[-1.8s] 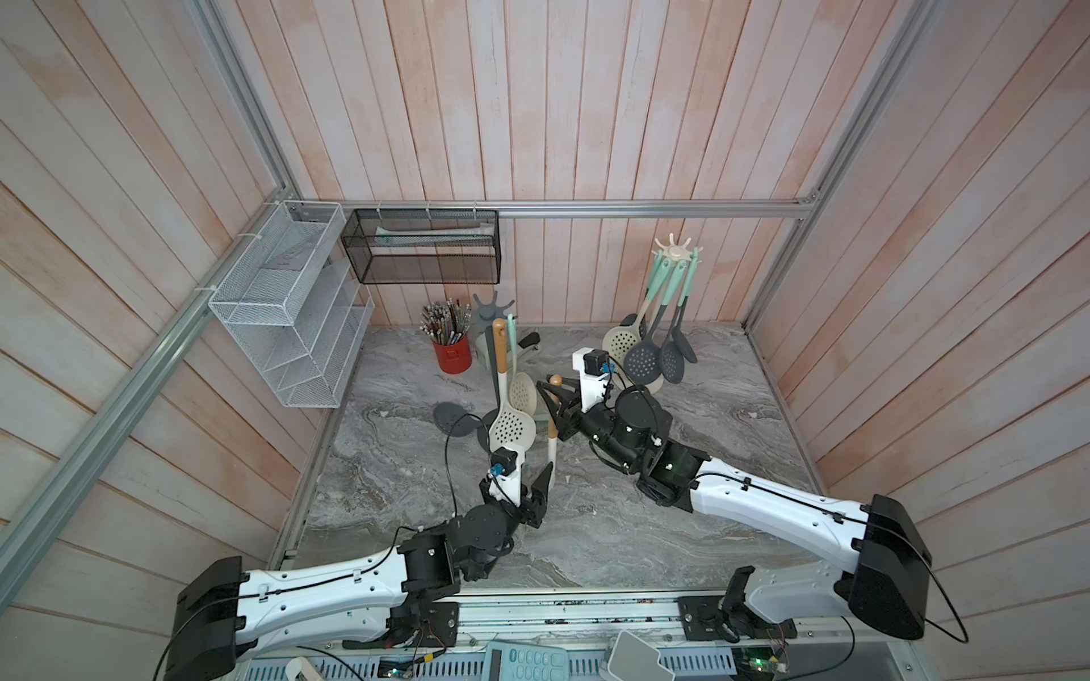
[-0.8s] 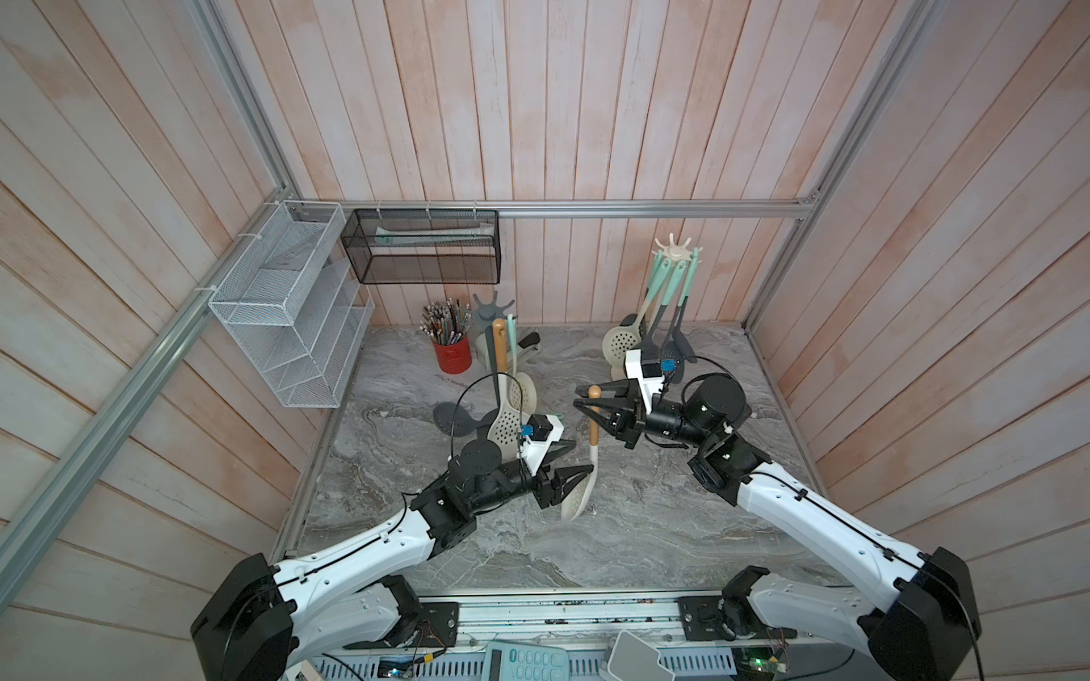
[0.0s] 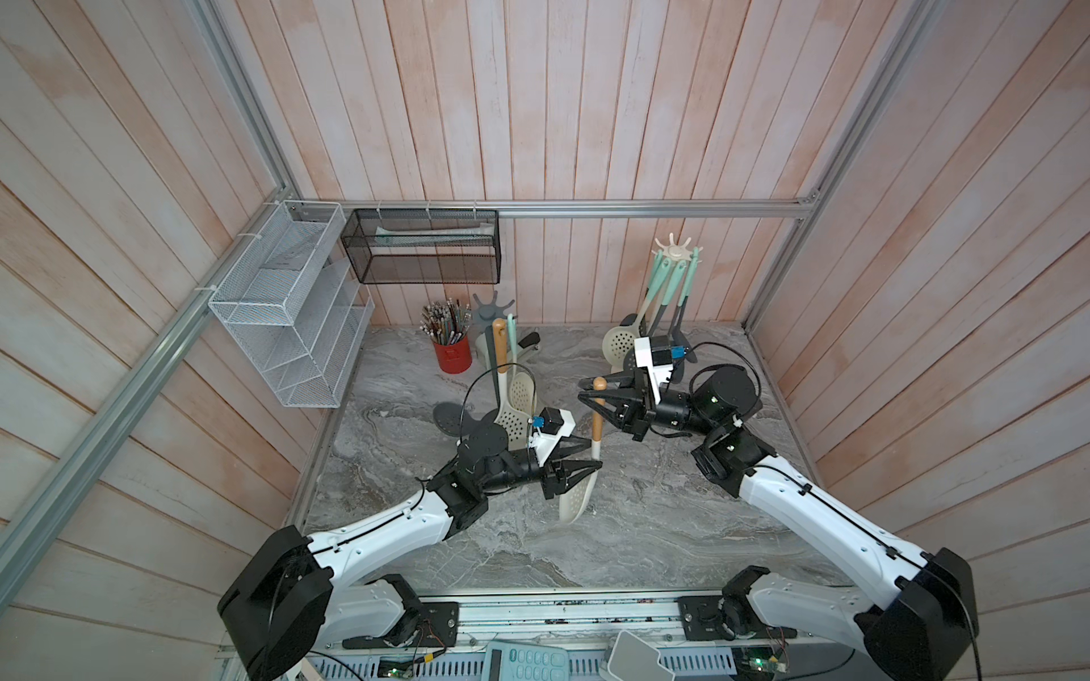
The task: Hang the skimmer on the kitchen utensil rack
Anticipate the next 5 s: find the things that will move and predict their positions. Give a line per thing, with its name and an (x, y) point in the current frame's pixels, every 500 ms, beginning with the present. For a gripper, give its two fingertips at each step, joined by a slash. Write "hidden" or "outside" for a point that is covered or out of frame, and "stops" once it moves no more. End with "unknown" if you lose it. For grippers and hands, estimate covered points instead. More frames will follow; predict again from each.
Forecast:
cream skimmer with wooden handle: (588, 460) (577, 455) (566, 450) (519, 455) (484, 456) (475, 443) (485, 431) stops
robot's left gripper: (592, 444)/(601, 464) (604, 442)/(607, 449) (590, 432)/(593, 437) (528, 421)/(534, 423) (487, 429)/(493, 430) (478, 412)/(484, 413) (486, 399)/(492, 400) stops
robot's right gripper: (579, 394)/(580, 385) (579, 391)/(580, 382) (580, 388)/(583, 367) (587, 367)/(602, 352) (593, 375)/(612, 362) (593, 377)/(613, 364) stops

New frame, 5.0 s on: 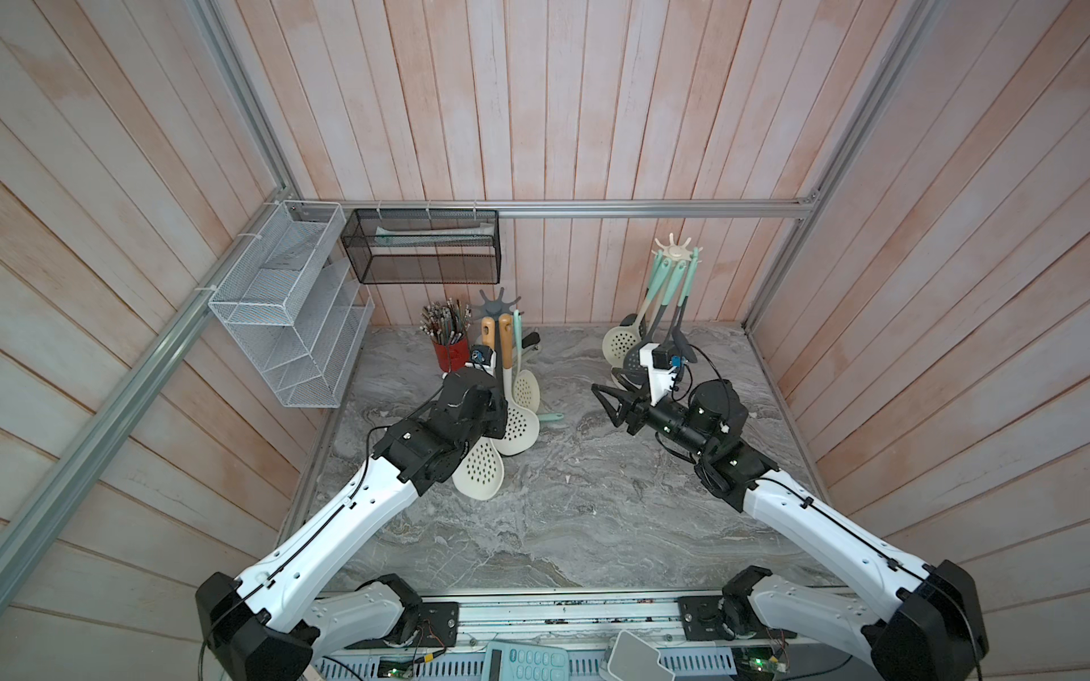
cream skimmer with wooden handle: (482, 426) (479, 429) (475, 431) (496, 395) (480, 417) (492, 403) stops
robot's left gripper: (490, 398)/(496, 399) (487, 399)/(493, 401) (483, 400)/(491, 401) (475, 403)/(498, 407) (446, 401)/(480, 402) (430, 429)/(462, 419) (421, 449)/(451, 433) (421, 431)/(446, 417) (425, 429)/(447, 415) (438, 431)/(452, 422) (442, 422)/(445, 420)
robot's right gripper: (593, 386)/(612, 372) (593, 387)/(612, 373) (597, 389)/(615, 374) (597, 390)/(616, 375) (594, 392)/(613, 377) (589, 406)/(608, 392) (590, 419)/(607, 406) (591, 430)/(608, 417) (587, 432)/(604, 421) (586, 413)/(605, 405) (585, 400)/(604, 393)

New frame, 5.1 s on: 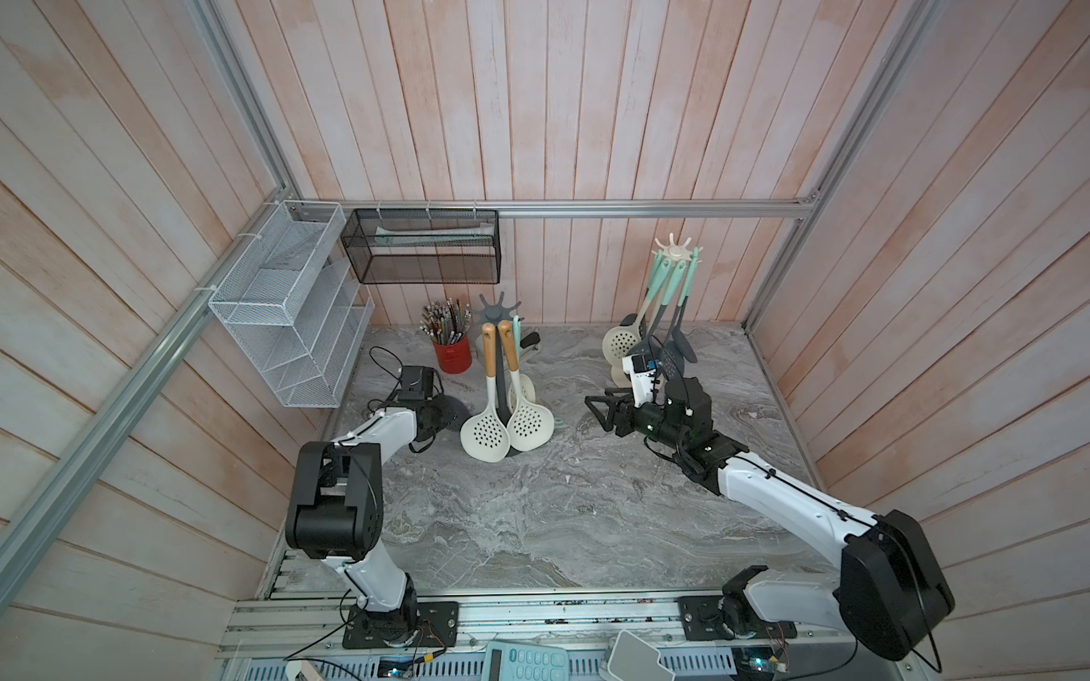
grey skimmer with mint handle: (480, 415) (471, 405) (468, 395) (467, 381) (465, 368) (444, 372) (424, 371) (405, 370) (415, 371) (445, 374) (461, 380)
robot's left gripper: (442, 419)/(444, 417) (432, 408)/(433, 406) (421, 396)/(423, 394) (415, 385)/(417, 383) (415, 387)/(416, 385) (407, 403)/(407, 401) (392, 417)/(392, 415) (388, 416)/(387, 415) (396, 406)/(395, 405) (421, 404)/(420, 403) (432, 408)/(432, 406)
robot's right gripper: (586, 399)/(605, 392) (586, 399)/(605, 392) (588, 398)/(607, 390) (588, 397)/(607, 389) (589, 396)/(608, 388) (582, 393)/(601, 384) (561, 383)/(580, 372) (546, 380)/(565, 367) (533, 377)/(555, 362) (522, 372)/(545, 353) (513, 352)/(538, 334)

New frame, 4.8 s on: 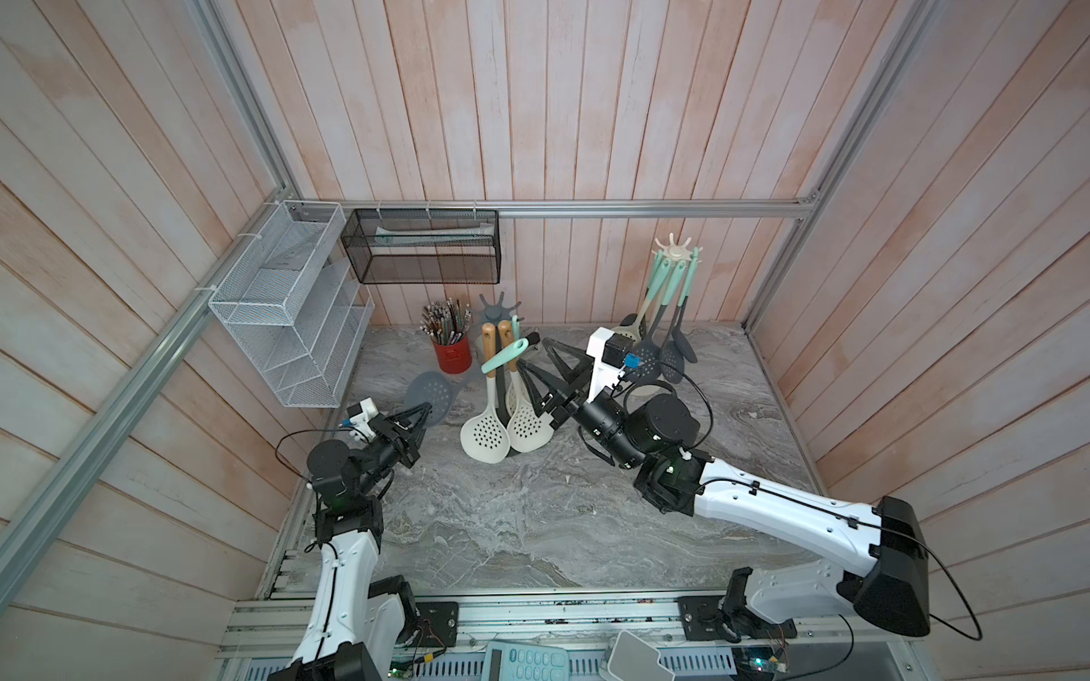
grey skimmer with mint handle: (460, 378) (464, 384) (466, 386) (487, 410) (515, 431) (541, 442) (549, 448) (553, 451) (554, 451) (549, 448) (520, 433)
robot's left gripper: (430, 407)/(429, 405) (434, 408)/(433, 407) (433, 411)/(432, 408) (431, 417)/(431, 398) (426, 412)/(438, 393) (485, 407)/(512, 423) (553, 431)/(571, 456) (564, 427)/(578, 440) (566, 427)/(573, 432) (565, 430)/(569, 433) (530, 426)/(533, 428)
robot's right gripper: (519, 361)/(543, 342) (505, 343)/(524, 332) (507, 335)/(512, 332) (515, 337)/(519, 334) (533, 340)/(538, 338) (575, 345)/(579, 344) (574, 350)/(578, 349) (579, 351)/(584, 350) (582, 349)/(586, 348) (575, 350)/(592, 346) (596, 336)/(620, 331)

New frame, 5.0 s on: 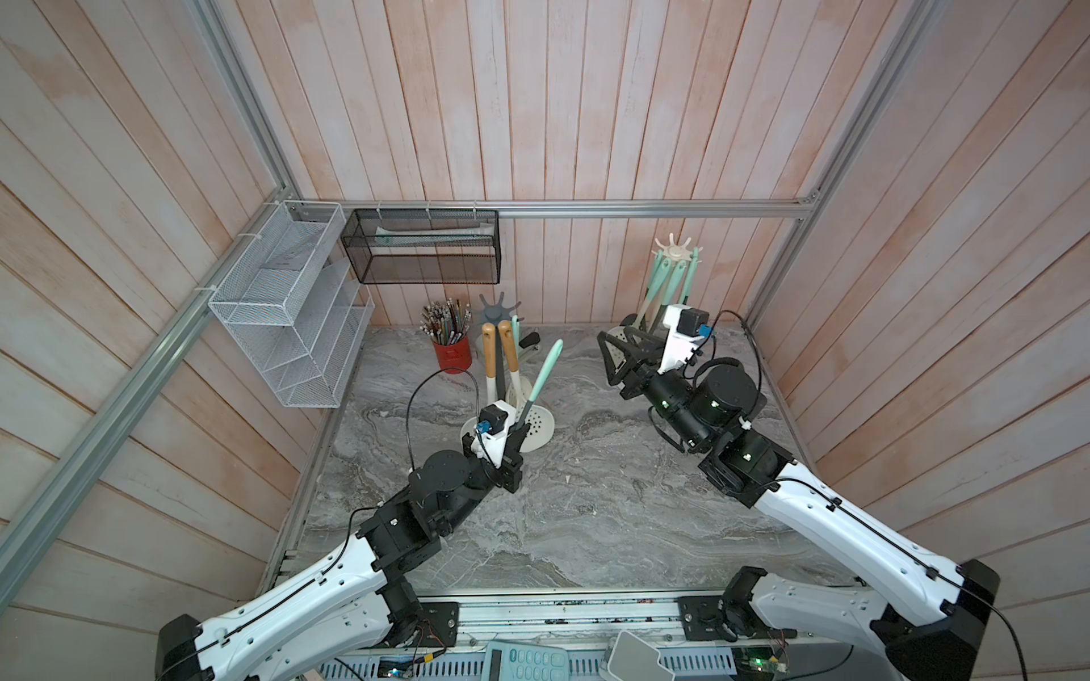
grey skimmer with mint handle: (518, 432) (488, 433) (459, 434) (447, 432) (439, 428) (434, 425) (439, 423) (446, 421) stops
robot's left gripper: (527, 424)/(529, 426) (508, 425)/(510, 427) (475, 423)/(478, 424) (433, 403)/(436, 403) (423, 410)/(426, 409) (431, 405)/(434, 405) (438, 405)/(441, 405) (440, 401)/(443, 401) (453, 400)/(455, 400) stops
robot's right gripper: (600, 334)/(624, 330) (625, 324)/(649, 319) (622, 335)/(646, 331) stops

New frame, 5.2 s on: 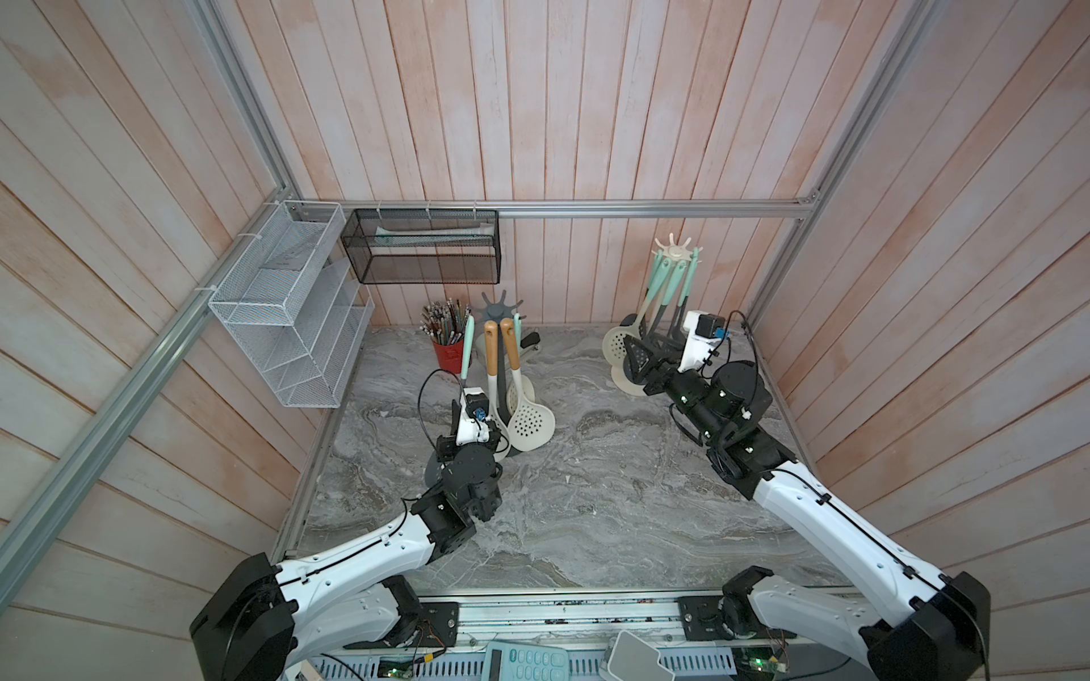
grey skimmer with mint handle: (453, 417) (451, 416) (450, 414) (467, 395) stops
robot's left gripper: (457, 402)/(460, 402) (454, 401)/(456, 401) (454, 401)/(456, 401) (444, 405)/(467, 406) (415, 405)/(468, 402) (404, 410)/(456, 404) (379, 414)/(426, 399) (372, 423)/(417, 406) (360, 430)/(402, 411) (382, 423)/(422, 410) (388, 413)/(427, 405)
robot's right gripper: (626, 338)/(650, 335) (627, 337)/(650, 335) (629, 337)/(652, 334) (628, 338)/(651, 336) (622, 342)/(650, 338) (615, 359)/(650, 351) (642, 383)/(678, 381) (686, 407)/(723, 419) (738, 415)/(773, 442) (721, 423)/(760, 443) (713, 411)/(756, 424)

